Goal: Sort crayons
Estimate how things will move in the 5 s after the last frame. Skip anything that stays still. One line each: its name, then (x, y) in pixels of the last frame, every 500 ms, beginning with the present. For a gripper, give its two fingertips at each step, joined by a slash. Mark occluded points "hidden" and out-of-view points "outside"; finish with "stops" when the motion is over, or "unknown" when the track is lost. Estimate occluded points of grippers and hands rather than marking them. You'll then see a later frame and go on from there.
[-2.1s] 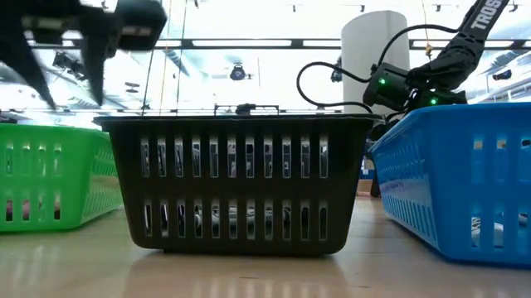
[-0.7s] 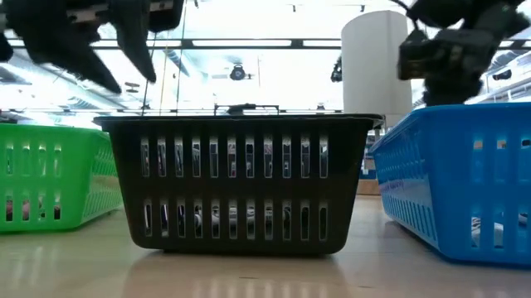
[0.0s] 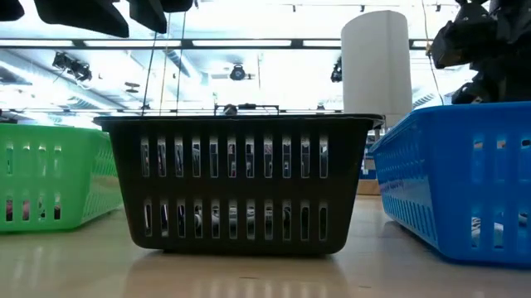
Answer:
pink crayon: hidden hidden hidden hidden hidden hidden hidden hidden hidden (270, 78) (263, 45)
robot's left gripper: (163, 29)/(129, 33) (167, 59)/(136, 66) (188, 82)/(169, 78) (186, 88)/(167, 82) (185, 88)/(167, 82) (181, 94)/(162, 88) (179, 95)/(160, 90) (177, 97)/(158, 92) (182, 99)/(165, 94) (236, 94)/(233, 88) (265, 64)/(267, 55)
robot's right gripper: (512, 131)/(508, 133) (499, 128)/(494, 132) (376, 138)/(376, 138) (345, 168)/(347, 167) (328, 184)/(330, 184) (321, 196)/(323, 195) (318, 197)/(319, 196) (309, 196)/(310, 196) (285, 147)/(285, 148) (251, 65)/(251, 66) (247, 24)/(248, 26)

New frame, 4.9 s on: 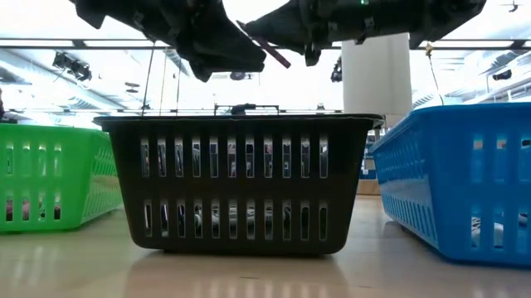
pink crayon: (264, 45) (262, 44) (260, 44) (256, 49) (214, 56) (132, 54) (81, 77) (72, 92) (63, 108) (63, 139) hidden
robot's left gripper: (263, 67)/(265, 58) (273, 46)/(276, 35) (275, 41)/(276, 37) (268, 60)/(269, 58) (233, 70)/(232, 68) (128, 87)/(122, 84) (85, 108)/(77, 107) (65, 133)/(56, 132) (75, 145)/(66, 146) (77, 154)/(65, 157) (126, 116)/(95, 126)
robot's right gripper: (248, 32)/(248, 33) (247, 18)/(247, 20) (247, 16)/(247, 19) (254, 26)/(255, 33) (272, 51)/(272, 59) (274, 59)/(274, 66) stops

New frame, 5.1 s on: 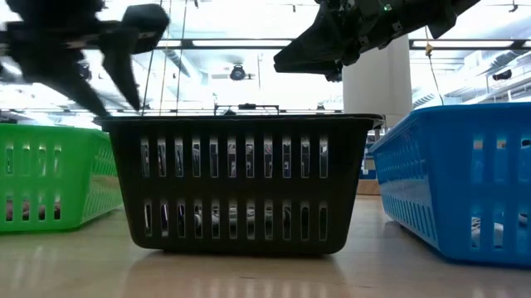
green plastic basket: (48, 176) (48, 176) (49, 173) (56, 157) (52, 176) (52, 176) (53, 176) (59, 177) stops
robot's left gripper: (139, 111)/(111, 121) (198, 130)/(182, 135) (210, 178)/(196, 184) (209, 195)/(195, 200) (216, 186)/(202, 190) (212, 208)/(198, 211) (204, 213)/(204, 213) (212, 191)/(212, 192) (207, 173)/(207, 174) (252, 129)/(251, 129) (309, 75)/(308, 76)
robot's right gripper: (275, 61)/(275, 68) (275, 61)/(275, 68) (275, 63)/(275, 69) (274, 62)/(275, 68) (274, 62)/(275, 68) (274, 62)/(274, 68) (275, 63)/(275, 69) (275, 65)/(275, 70) (300, 26)/(301, 32) (336, 73)/(339, 75) (351, 89)/(354, 89)

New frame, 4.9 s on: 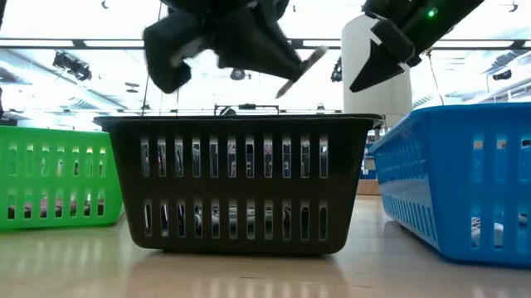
white marker: (302, 71) (366, 99) (412, 70) (372, 139) (445, 222) stops
blue plastic basket: (471, 182) (471, 182) (471, 182) (459, 178) (453, 182) stops
robot's left gripper: (300, 75)/(299, 76) (373, 102)/(372, 103) (407, 76)/(405, 77) (414, 146)/(412, 148) (431, 126)/(412, 149) (396, 61)/(381, 81) (316, 123)/(309, 128) (292, 151)/(291, 152) (269, 184)/(274, 182) (264, 196)/(268, 198) (261, 209)/(265, 212)

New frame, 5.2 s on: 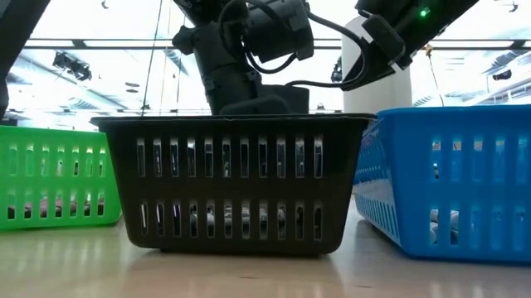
white marker: (444, 222) (444, 222) (444, 222) (444, 222) (444, 222) (444, 222) (444, 222) (444, 222) (447, 222) (462, 221) (467, 225)
gray marker with black band: hidden hidden hidden hidden hidden hidden (445, 41) (444, 103) (453, 166) (488, 219) (490, 223)
robot's left gripper: (261, 210)/(265, 213) (263, 211)/(263, 211) (267, 180)/(267, 180) (283, 120)/(283, 120) (341, 34)/(341, 34) (404, 24)/(404, 24) (458, 25)/(457, 26) (451, 80)/(448, 84) (453, 138)/(447, 147) (464, 114)/(441, 144) (404, 21)/(387, 45)
robot's right gripper: (341, 88)/(345, 89) (341, 89)/(344, 89) (341, 88)/(344, 89) (344, 83)/(348, 83) (349, 81)/(353, 80) stops

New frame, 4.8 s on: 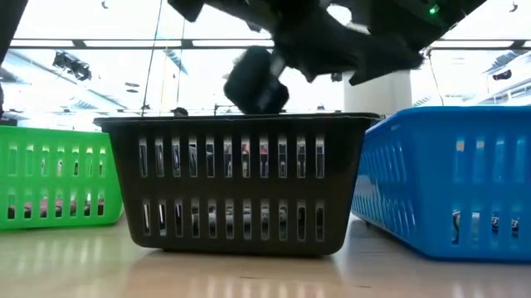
robot's left gripper: (445, 31)/(427, 60) (353, 21)/(338, 38) (255, 13)/(243, 19) (183, 1)/outside (158, 16)/(152, 12) (153, 30)/(151, 25) (145, 48)/(143, 42) (144, 63)/(141, 56) stops
robot's right gripper: (351, 83)/(355, 82) (352, 83)/(356, 82) (353, 83)/(357, 82) (367, 42)/(370, 46) (398, 16)/(399, 21) (422, 30)/(422, 36) (421, 39)/(420, 45) (416, 62)/(416, 68) stops

